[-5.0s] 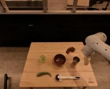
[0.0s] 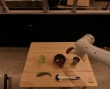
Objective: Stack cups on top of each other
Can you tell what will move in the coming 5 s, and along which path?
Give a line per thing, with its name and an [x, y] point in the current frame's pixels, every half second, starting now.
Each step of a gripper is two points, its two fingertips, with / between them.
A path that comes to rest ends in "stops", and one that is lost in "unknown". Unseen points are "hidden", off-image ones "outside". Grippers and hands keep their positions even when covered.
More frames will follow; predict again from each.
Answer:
robot's right gripper: [83, 60]/[71, 53] [83, 58]/[70, 53] [82, 57]/[69, 53] [81, 55]/[69, 52] [80, 53]/[68, 51] [80, 52]/[68, 52] [81, 51]/[69, 51] [80, 52]/[68, 52] [81, 54]/[69, 53] [82, 56]/[70, 55] [82, 59]/[71, 57]

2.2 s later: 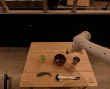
robot's right gripper: [81, 53]/[68, 52] [80, 52]/[68, 51] [80, 51]/[69, 52] [81, 53]/[69, 53] [81, 55]/[70, 54] [82, 57]/[71, 56] [82, 59]/[71, 58] [83, 61]/[71, 59] [82, 61]/[71, 60] [80, 61]/[73, 60] [77, 61]/[76, 60]

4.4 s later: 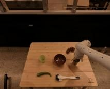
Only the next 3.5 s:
metal cup: [76, 61] [75, 60] [74, 58] [73, 57] [71, 56] [70, 55] [69, 53] [68, 52]
robot's right gripper: [80, 61]/[72, 60] [77, 61]/[75, 60] [77, 60]/[76, 60] [77, 60]/[76, 60] [78, 58]/[77, 58] [73, 56]/[73, 56] [71, 54]/[69, 54] [67, 51]/[67, 52]

